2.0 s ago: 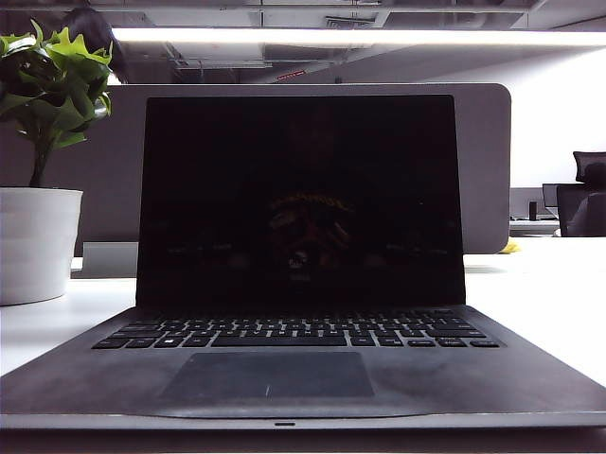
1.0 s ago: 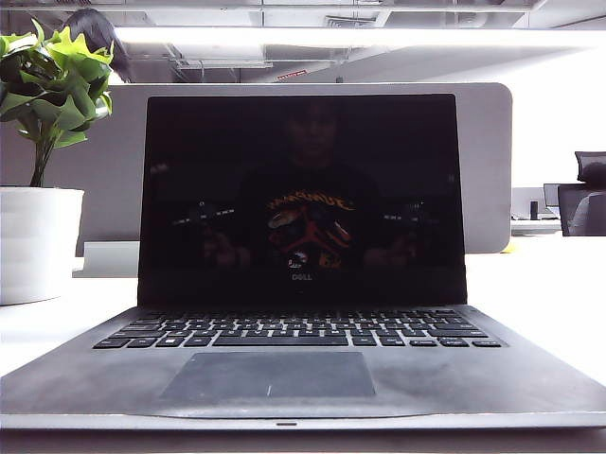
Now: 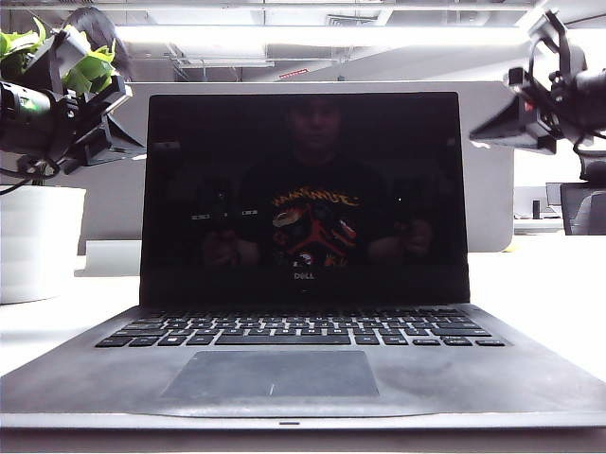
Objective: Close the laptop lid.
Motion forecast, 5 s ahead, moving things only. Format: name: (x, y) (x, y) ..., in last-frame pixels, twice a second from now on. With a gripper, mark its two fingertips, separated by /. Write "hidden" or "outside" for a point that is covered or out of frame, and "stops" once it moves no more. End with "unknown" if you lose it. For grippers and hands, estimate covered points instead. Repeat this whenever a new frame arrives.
silver Dell laptop lid: (304, 199) (304, 196) (305, 193) (306, 187) (308, 178) (306, 186) (304, 250) (303, 349) stops
robot's left gripper: (142, 147)/(142, 147) (159, 142)/(159, 142) (166, 145)/(166, 145) (171, 164)/(171, 164) (183, 164)/(183, 164) (185, 178)/(185, 178) (158, 261)/(158, 261) (122, 327)/(122, 327) (129, 101)/(129, 101) outside outside
robot's right gripper: (465, 136)/(465, 136) (444, 125)/(444, 125) (443, 124)/(443, 124) (446, 122)/(446, 122) (442, 141)/(442, 141) (451, 173)/(451, 173) (448, 225)/(448, 225) (467, 304)/(467, 304) (431, 100)/(431, 100) (540, 5)/(540, 5) (540, 6)/(540, 6)

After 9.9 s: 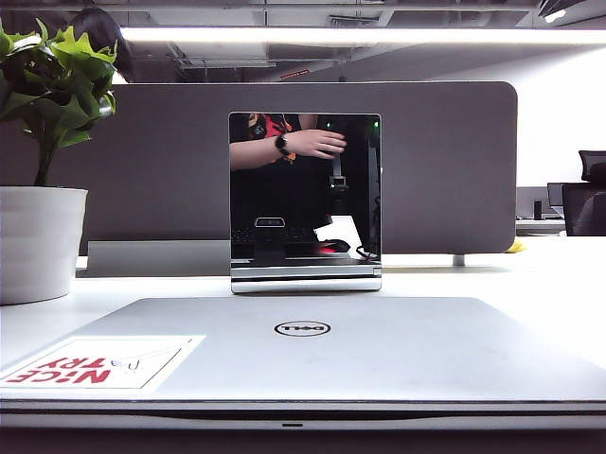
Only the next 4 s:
robot's right gripper: (540, 7)/(540, 7) outside outside outside outside stops

